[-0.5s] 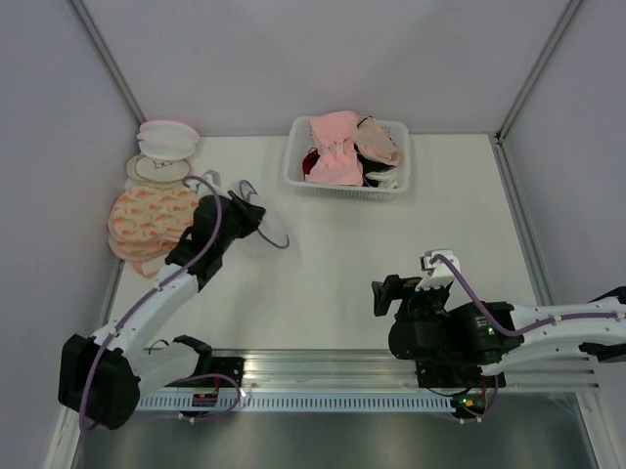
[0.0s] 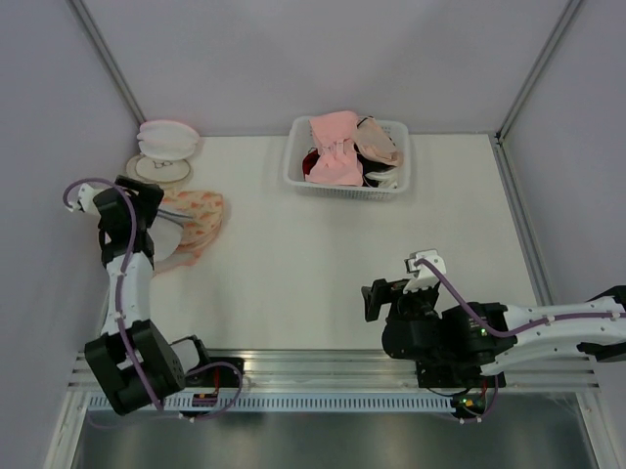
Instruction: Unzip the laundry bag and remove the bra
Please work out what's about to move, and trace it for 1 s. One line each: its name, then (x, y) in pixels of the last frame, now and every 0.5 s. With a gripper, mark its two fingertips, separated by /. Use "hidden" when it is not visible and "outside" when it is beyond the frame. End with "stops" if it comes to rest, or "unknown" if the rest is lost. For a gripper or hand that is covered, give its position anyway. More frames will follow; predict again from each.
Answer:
white mesh laundry bag: (162, 233) (132, 262) (123, 268)
robot's left gripper: (145, 213)/(157, 186) (163, 219)/(174, 194) (218, 251)/(229, 238)

